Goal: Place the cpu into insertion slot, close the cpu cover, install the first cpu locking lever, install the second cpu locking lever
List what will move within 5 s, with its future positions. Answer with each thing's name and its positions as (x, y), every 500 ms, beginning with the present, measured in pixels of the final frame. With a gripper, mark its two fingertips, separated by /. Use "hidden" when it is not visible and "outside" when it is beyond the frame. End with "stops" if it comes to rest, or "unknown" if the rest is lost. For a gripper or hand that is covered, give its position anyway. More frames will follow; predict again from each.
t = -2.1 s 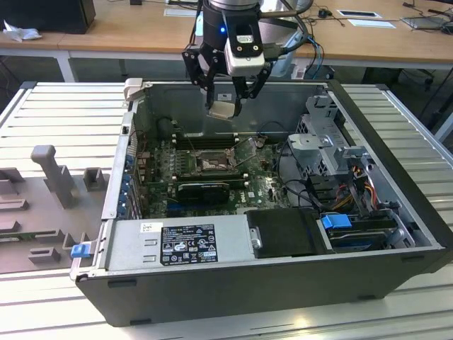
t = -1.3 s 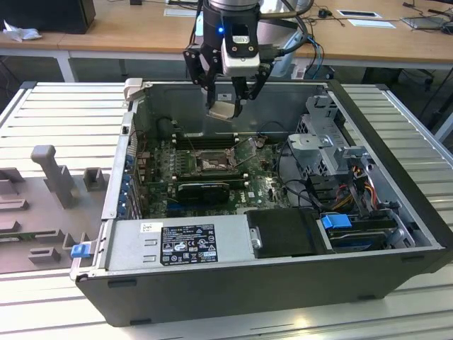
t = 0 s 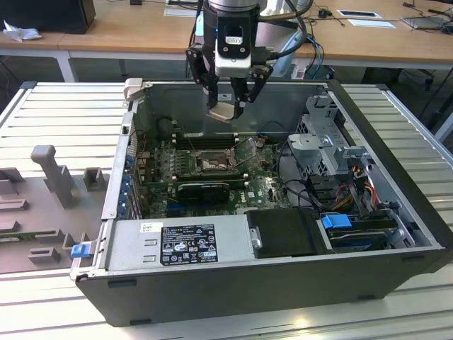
gripper: (236, 117)/(215, 108) (236, 118)/(216, 109) (236, 119)/(217, 109) (236, 120)/(217, 109) (236, 120)/(218, 109) (236, 121)/(219, 110) (236, 122)/(220, 110) (235, 123)/(221, 111) (235, 124)/(221, 111) (235, 126)/(222, 113) (234, 129)/(224, 115)

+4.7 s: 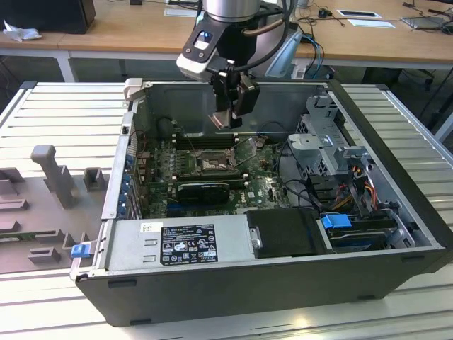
silver square CPU chip: (224, 119) (224, 121) (224, 122) (224, 123) (224, 123) (224, 123) (224, 124) (224, 127) (224, 129) (223, 132) (223, 137)
gripper: (234, 128)/(223, 114) (233, 130)/(224, 115) (233, 131)/(224, 117) (233, 132)/(224, 117) (233, 132)/(225, 117) (232, 133)/(225, 118) (232, 134)/(226, 119) (231, 137)/(226, 122) (231, 138)/(226, 123) (230, 143)/(226, 128) (230, 146)/(225, 131)

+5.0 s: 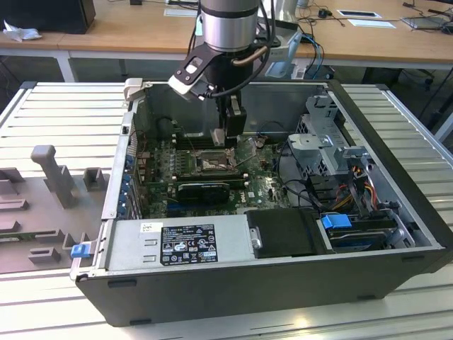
silver square CPU chip: (223, 137) (222, 140) (222, 142) (222, 144) (222, 146) (222, 147) (221, 148) (220, 150) (219, 153) (217, 153) (216, 153)
gripper: (230, 146)/(225, 131) (230, 149)/(225, 134) (229, 153)/(225, 138) (229, 155)/(224, 140) (228, 156)/(224, 141) (228, 157)/(224, 141) (228, 158)/(224, 143) (226, 159)/(223, 144) (224, 163)/(221, 148) (222, 161)/(220, 147) (220, 162)/(218, 148)

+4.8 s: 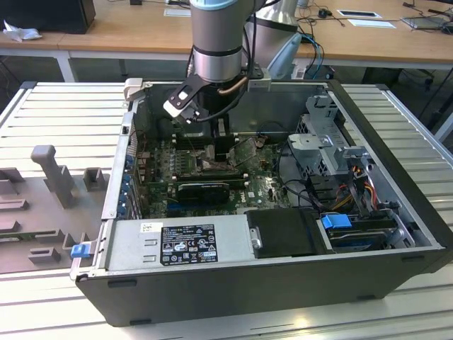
gripper: (221, 161)/(219, 147) (219, 164)/(217, 150) (217, 165)/(216, 151) (216, 166)/(215, 152) (216, 167)/(215, 154) (216, 169)/(215, 155) (216, 169)/(215, 155) (216, 169)/(215, 155) (216, 170)/(215, 154) (216, 169)/(215, 153) (216, 165)/(215, 153)

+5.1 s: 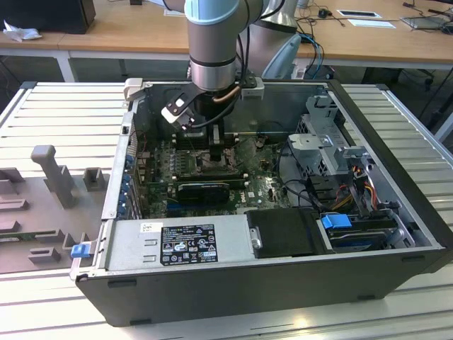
gripper: (216, 163)/(215, 154) (216, 158)/(216, 158) (216, 157)/(216, 157) (216, 156)/(216, 156) (220, 156)/(220, 156) (220, 156)/(220, 156) (221, 154)/(220, 154) (221, 153)/(221, 153) (221, 152)/(221, 152) stops

